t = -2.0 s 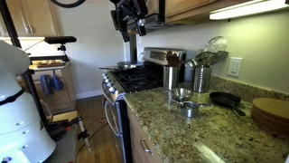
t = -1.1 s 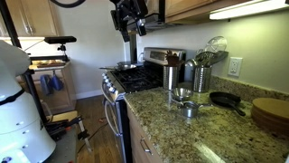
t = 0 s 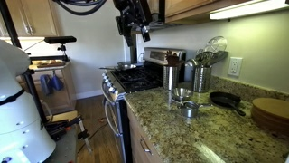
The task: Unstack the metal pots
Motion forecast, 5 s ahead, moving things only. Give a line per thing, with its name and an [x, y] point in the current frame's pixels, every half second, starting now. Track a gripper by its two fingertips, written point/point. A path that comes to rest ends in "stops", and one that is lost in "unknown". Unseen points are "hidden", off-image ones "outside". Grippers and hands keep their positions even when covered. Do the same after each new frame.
gripper: [147, 41]/[132, 46] [157, 53]/[141, 55] [166, 64]/[149, 66] [172, 73]/[155, 74] [172, 74]/[155, 74] [174, 85]/[157, 84] [180, 95]/[164, 92] [186, 105]/[170, 100] [192, 109]/[176, 104] [191, 111]/[180, 108] [188, 111]/[183, 109]

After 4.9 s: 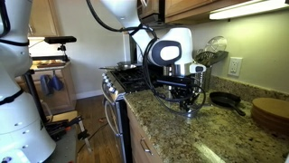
small metal pot: [189, 108] [189, 107] [191, 103] [195, 105] [198, 107] [195, 114] [193, 121] [191, 124] [190, 126] stops
gripper: [188, 111]/[183, 109] [188, 110]/[183, 109] [191, 106]/[186, 104] [196, 108]/[191, 107] [199, 111]/[194, 109] [194, 118]/[189, 116] [189, 123]/[184, 121] [186, 125]/[182, 123] [188, 127]/[178, 121] [192, 122]/[178, 113] [196, 110]/[188, 101]

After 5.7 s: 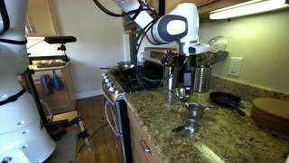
medium metal pot: [194, 110] [194, 110] [194, 110] [195, 109] [196, 106] [197, 104] [197, 104] [197, 103] [196, 102] [195, 101] [193, 96]
gripper: [189, 94]/[189, 87] [184, 98]/[186, 91] [183, 104]/[186, 97] [183, 107]/[185, 101] [183, 107]/[184, 105] [184, 106]/[184, 105] [184, 106]/[185, 105] [185, 104]/[185, 104] [186, 101]/[186, 101] [185, 100]/[186, 100] [183, 97]/[183, 96]

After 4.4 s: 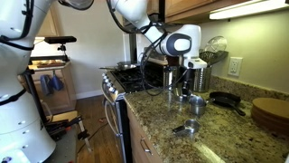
medium metal pot: [196, 101] [193, 97] [191, 93] [185, 95] [179, 96] [175, 99] [170, 102] [171, 104] [173, 106] stops
gripper: [186, 100]/[186, 100] [184, 98]/[184, 97] [183, 94]/[183, 93] [178, 94]/[178, 94] [170, 94]/[170, 94] [164, 98]/[164, 97] [160, 100]/[160, 100] [160, 104]/[160, 104] [161, 108]/[161, 108] [163, 109]/[163, 109] [165, 108]/[162, 108]

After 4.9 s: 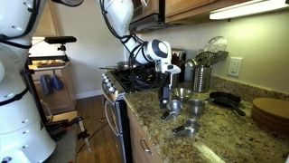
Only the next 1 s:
gripper: [165, 108]/[163, 108] [167, 105]/[163, 106] [172, 99]/[166, 98]

